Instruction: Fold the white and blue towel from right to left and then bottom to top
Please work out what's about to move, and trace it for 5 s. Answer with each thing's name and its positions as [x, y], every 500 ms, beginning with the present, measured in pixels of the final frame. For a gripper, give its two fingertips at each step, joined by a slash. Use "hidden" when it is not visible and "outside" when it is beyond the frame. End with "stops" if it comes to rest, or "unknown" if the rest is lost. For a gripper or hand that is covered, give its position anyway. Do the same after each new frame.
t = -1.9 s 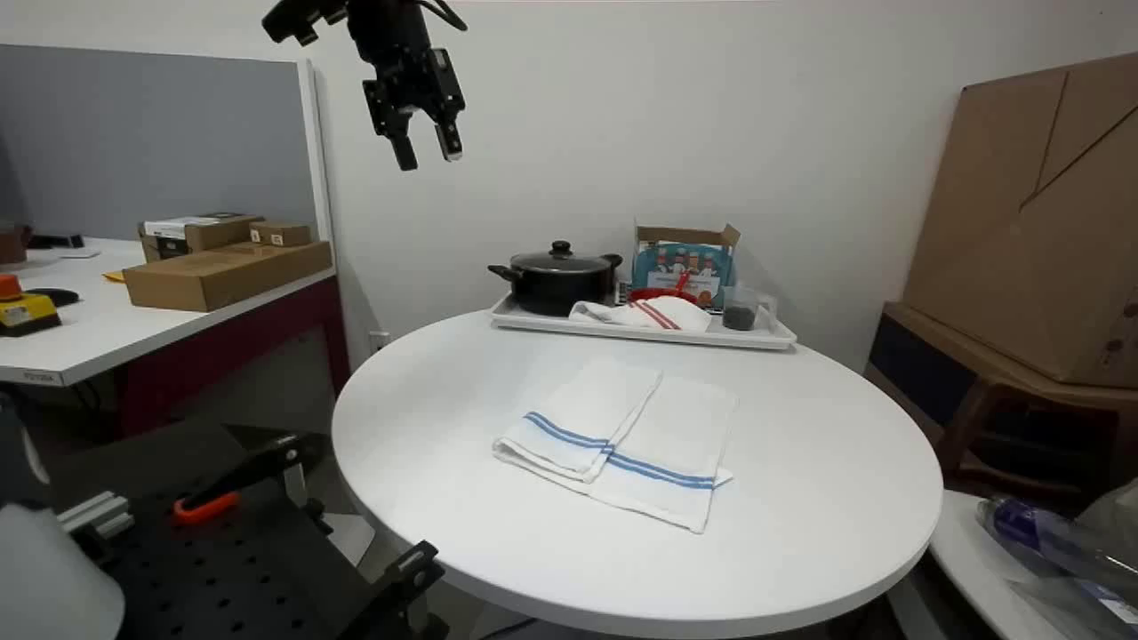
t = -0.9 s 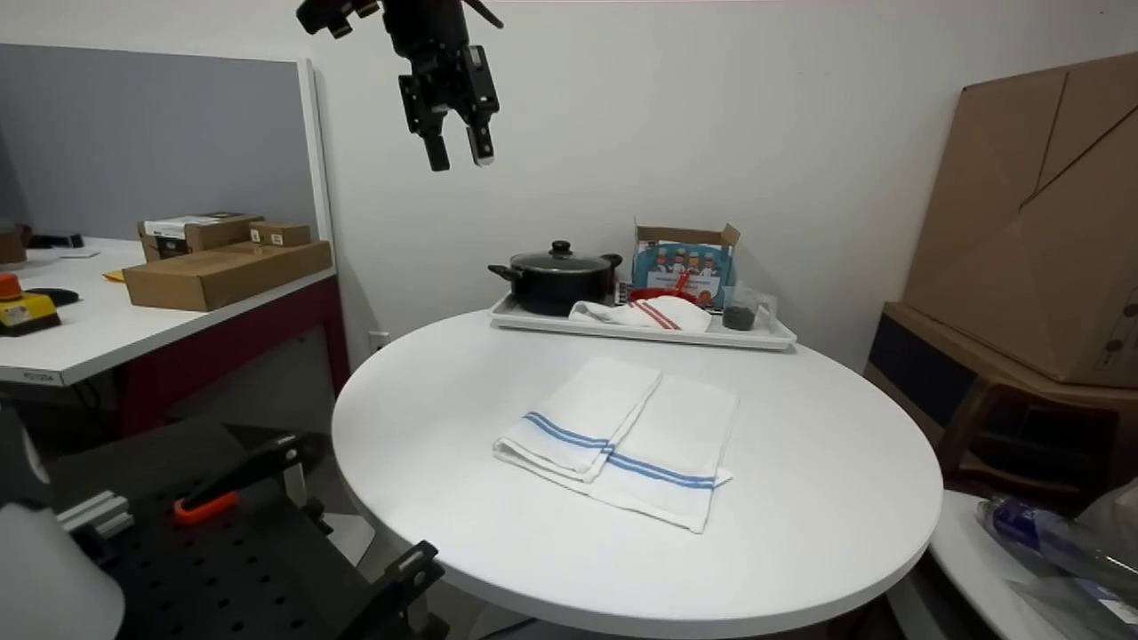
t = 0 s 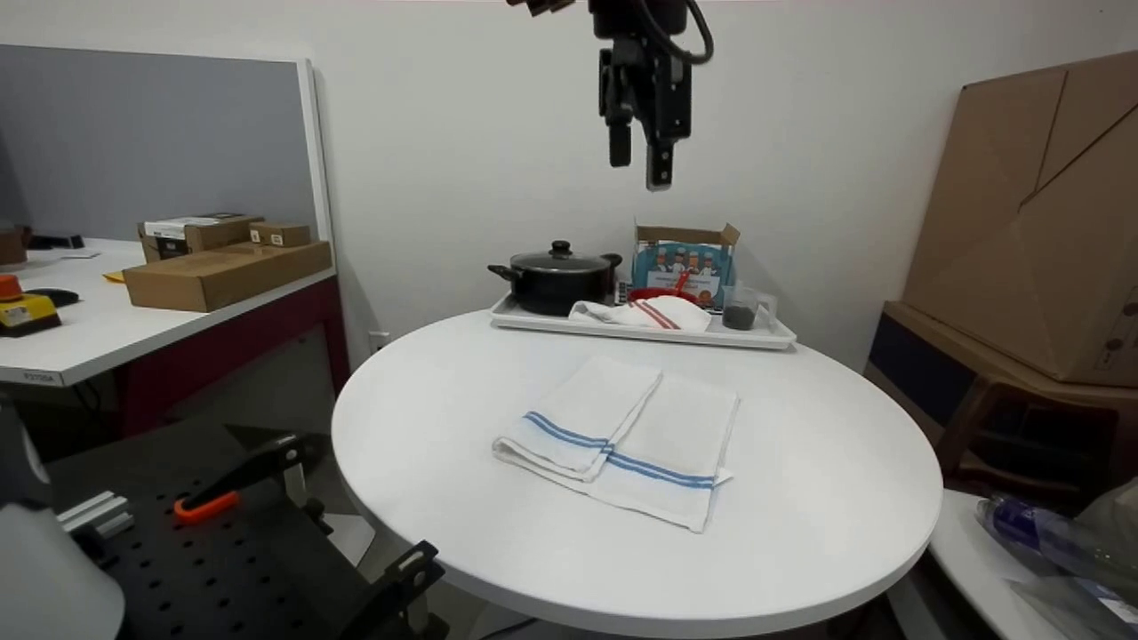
gripper: [659, 189]/[623, 168] [696, 315]/[660, 281] [716, 386]/[686, 349] [695, 441]/[673, 399] [689, 518]/[669, 468] [704, 530]/[683, 476] [708, 513]/[682, 463] [688, 516]/[662, 467] [682, 531]/[656, 479] [702, 533]/[674, 481] [704, 527]/[673, 477]

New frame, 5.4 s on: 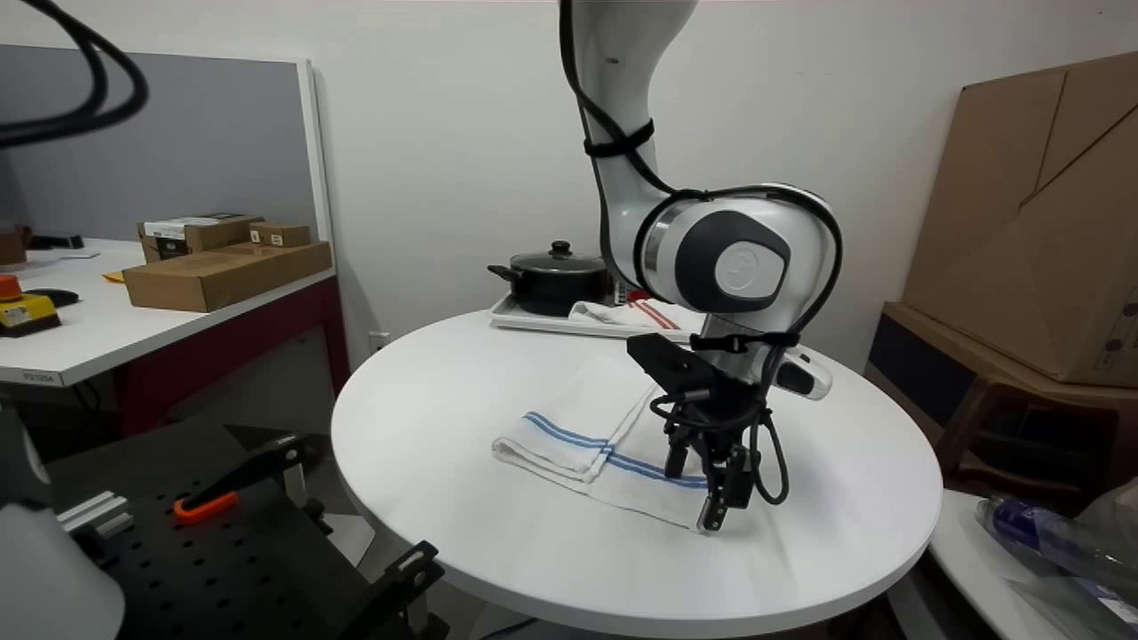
white towel with blue stripes: [622, 439] [620, 433] [619, 421] [618, 400] [565, 385] [511, 382] [504, 384] [500, 387] [500, 393] stops
gripper: [706, 528]/[672, 481] [692, 513]/[675, 490] [675, 458]/[671, 452] [677, 376]/[673, 371] [562, 339]/[557, 336] [484, 365]/[478, 364] [486, 373]/[479, 373] [480, 367]/[461, 369] [488, 356]/[439, 361] [500, 328]/[444, 334] [478, 321]/[418, 327]

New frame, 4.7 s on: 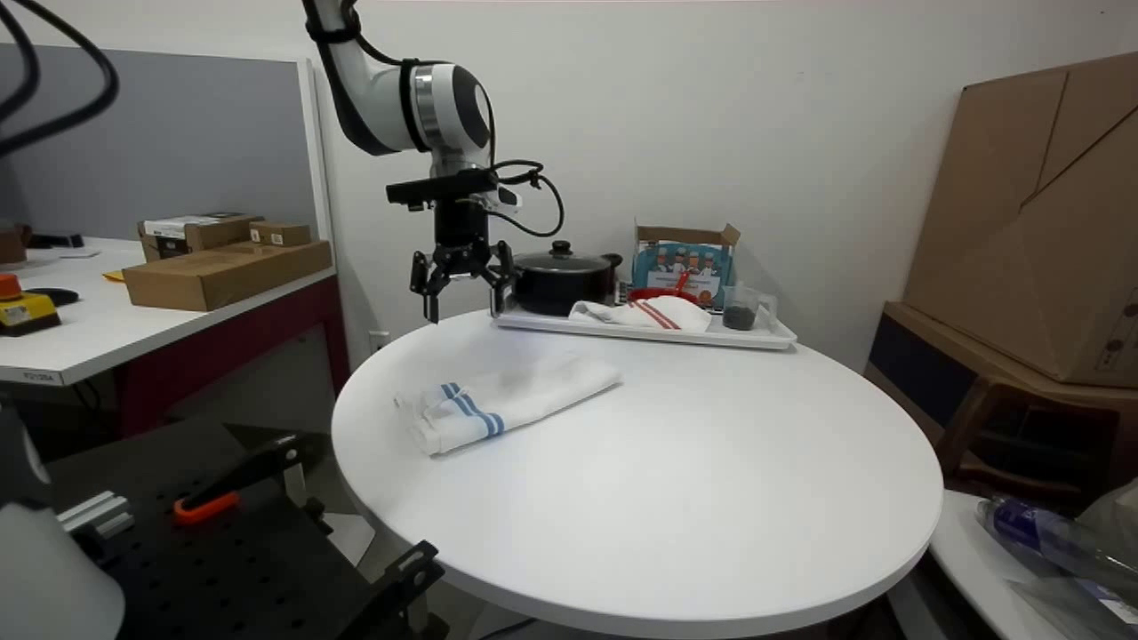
gripper: [497, 316]/[439, 323] [467, 329]/[406, 336] [467, 342]/[406, 352] [469, 354]/[406, 365] [474, 368]/[411, 378] [478, 390]/[416, 402] [457, 397]/[393, 409] [460, 407]/[397, 420] [474, 409]/[414, 425] [471, 412]/[438, 422] [433, 400]/[427, 402]

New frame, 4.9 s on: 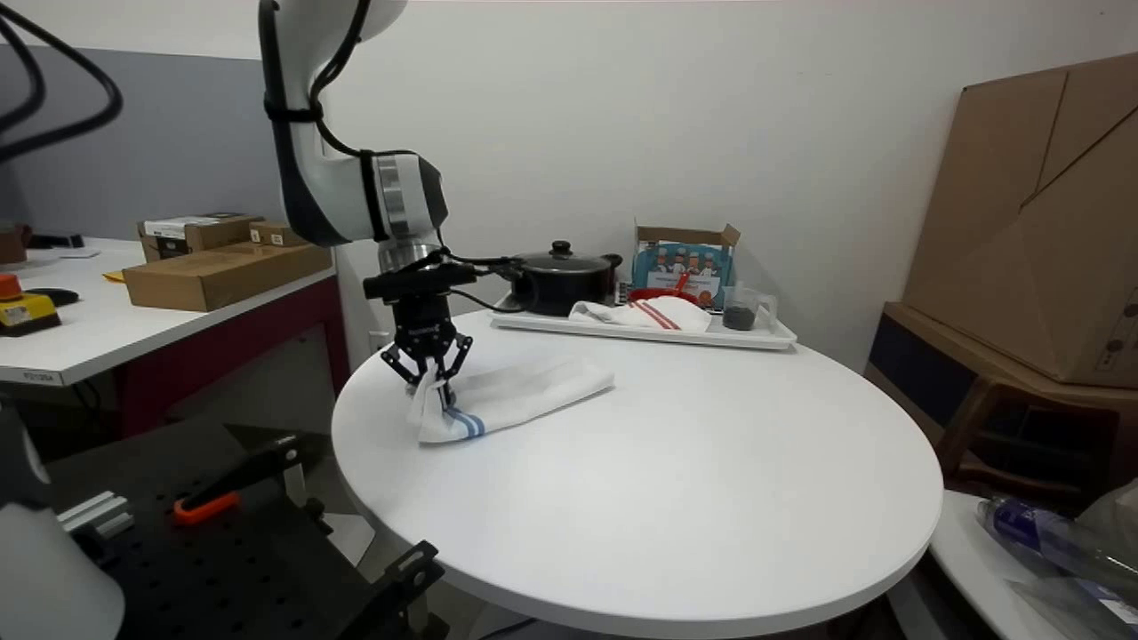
white towel with blue stripes: [501, 396] [491, 381] [480, 366] [477, 356] [487, 359] [500, 364] [512, 371] [522, 375] [531, 370] [544, 358] [549, 357]
gripper: [446, 407]/[438, 409] [411, 373]/[405, 374] [412, 333]/[406, 333] [463, 295]/[457, 295] [461, 305]/[455, 305] [484, 314]/[477, 314] [521, 337]/[515, 336] [548, 342]/[543, 342] [563, 348]/[541, 350] [575, 328]/[532, 339] [579, 305]/[533, 319]

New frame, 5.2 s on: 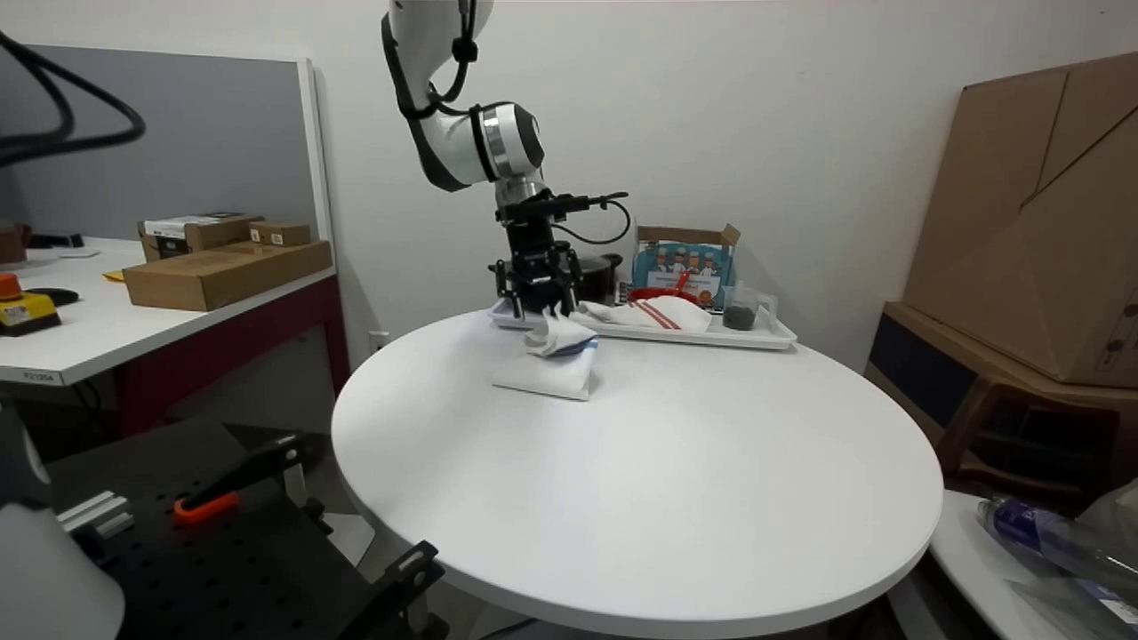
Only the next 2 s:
gripper: [574, 309]/[527, 320] [572, 321]/[521, 326] [567, 298]/[517, 296] [573, 279]/[528, 275] [524, 285]/[483, 280]

